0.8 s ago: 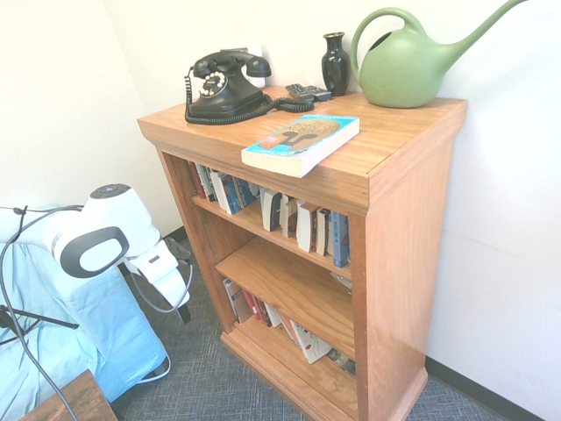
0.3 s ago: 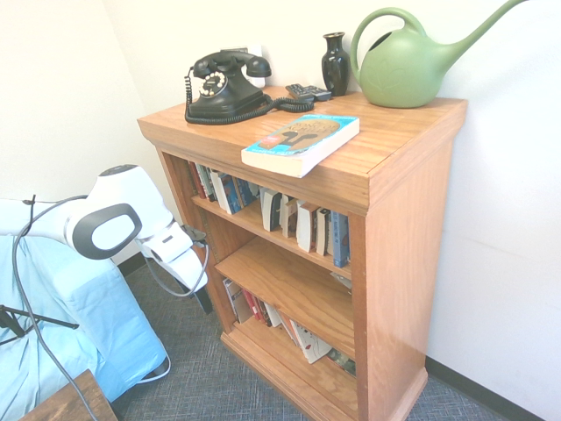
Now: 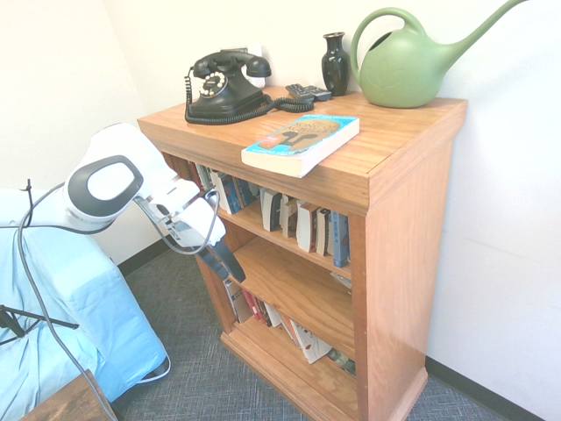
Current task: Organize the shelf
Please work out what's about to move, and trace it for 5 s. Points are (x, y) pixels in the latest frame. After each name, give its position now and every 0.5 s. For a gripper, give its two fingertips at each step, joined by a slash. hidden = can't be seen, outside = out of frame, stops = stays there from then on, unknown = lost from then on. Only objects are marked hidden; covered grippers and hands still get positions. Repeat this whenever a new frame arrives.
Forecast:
blue and gold paperback book: (302, 142) (302, 142) (302, 142) (302, 142) (302, 142) (302, 142) (302, 142) (302, 141) (288, 125) (240, 96) (176, 157)
gripper: (240, 278)/(225, 276) (252, 206)/(247, 233) (240, 161)/(247, 203) (259, 147)/(265, 189) (278, 143)/(282, 185) (284, 142)/(287, 184) (285, 147)/(287, 178) (286, 156)/(286, 169) (279, 151)/(279, 159) (224, 136)/(225, 141) (163, 207)/(163, 207)

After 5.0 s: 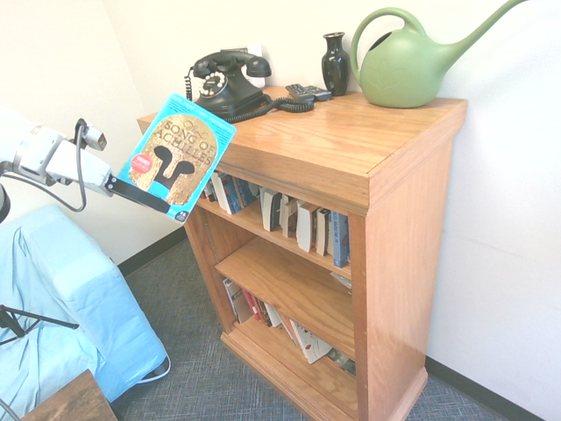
blue and gold paperback book: (176, 157) (167, 196) (185, 210) (198, 213) (211, 213) (223, 210) (228, 202) (232, 199) (235, 197) stops
gripper: (163, 207)/(163, 207) (155, 239)/(153, 238) (171, 249)/(168, 248) (185, 247)/(182, 245) (195, 245)/(191, 243) (211, 244)/(208, 242) (213, 227)/(209, 227) (222, 221)/(218, 220) (227, 220)/(223, 219) stops

